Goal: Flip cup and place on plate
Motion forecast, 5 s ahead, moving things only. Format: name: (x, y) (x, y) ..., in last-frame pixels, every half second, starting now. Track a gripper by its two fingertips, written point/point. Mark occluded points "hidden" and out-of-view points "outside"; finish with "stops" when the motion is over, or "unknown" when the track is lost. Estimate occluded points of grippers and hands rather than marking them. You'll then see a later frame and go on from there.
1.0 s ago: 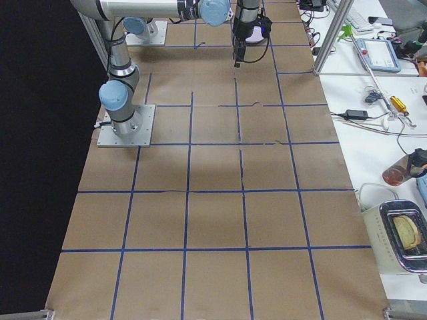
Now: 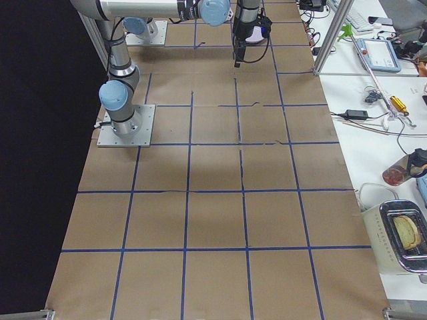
robot's left gripper: outside outside outside outside outside outside (209, 4)/outside (212, 3)/outside (214, 2)/outside outside outside

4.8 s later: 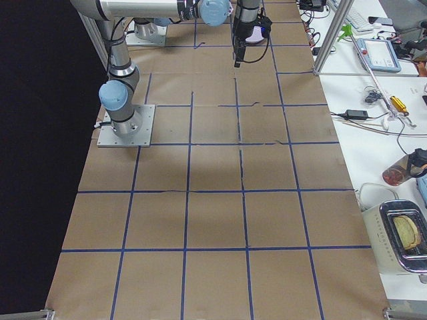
pale pink cup: (229, 9) hidden hidden hidden hidden hidden hidden (254, 31) stops
robot's left gripper: outside outside outside outside outside (242, 13)/(242, 14) (241, 20)/(241, 21) (241, 19)/(241, 23) (237, 8)/(238, 18) outside/(225, 2) outside

